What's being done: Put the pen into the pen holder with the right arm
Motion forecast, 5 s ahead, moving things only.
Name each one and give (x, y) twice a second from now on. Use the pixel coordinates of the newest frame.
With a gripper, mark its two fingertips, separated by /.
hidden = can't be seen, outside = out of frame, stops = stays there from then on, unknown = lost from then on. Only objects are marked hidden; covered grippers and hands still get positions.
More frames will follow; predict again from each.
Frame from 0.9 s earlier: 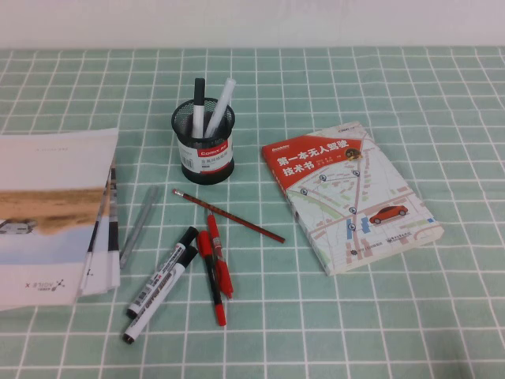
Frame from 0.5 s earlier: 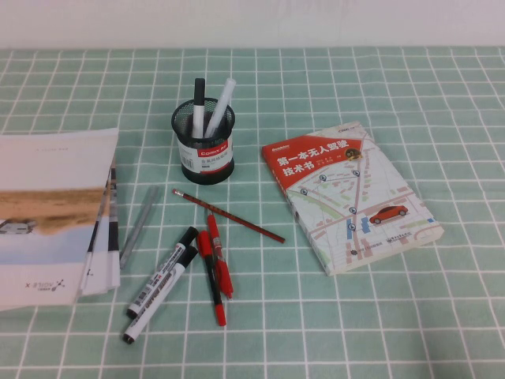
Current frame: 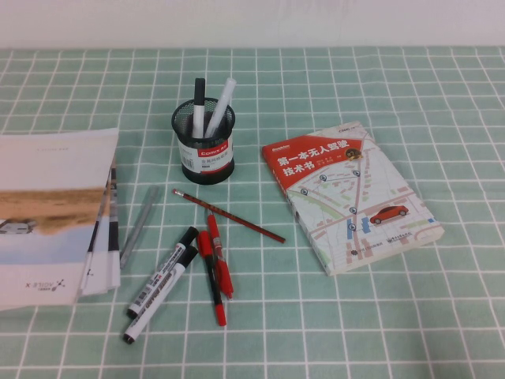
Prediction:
red pencil with eraser: (229, 216) (229, 216) (229, 216) (229, 216) (229, 216) (229, 216) (229, 216) (229, 216) (228, 215) (226, 212) (216, 157)
robot's right gripper: outside outside (477, 284)/(477, 284) (320, 222)/(321, 222) (249, 221)/(262, 206) (228, 231)/(240, 215) (235, 227)/(243, 217) (237, 227)/(241, 221) (241, 229)/(242, 227) (238, 217)/(239, 216) (208, 133)/(210, 132)

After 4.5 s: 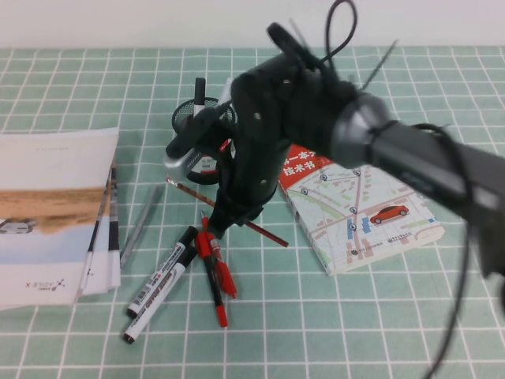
red pencil with eraser: (226, 212) (216, 157) (206, 102) (197, 63) (193, 85) (177, 109) (178, 117) stops
robot's right gripper: (238, 217)/(239, 216) (208, 133)/(210, 132) (217, 56)/(219, 55) (196, 82)/(198, 82) (190, 104)/(207, 100) (183, 97)/(205, 90) (228, 104)/(229, 104) (269, 97)/(269, 97) (383, 264)/(383, 264) (418, 284)/(418, 284) outside

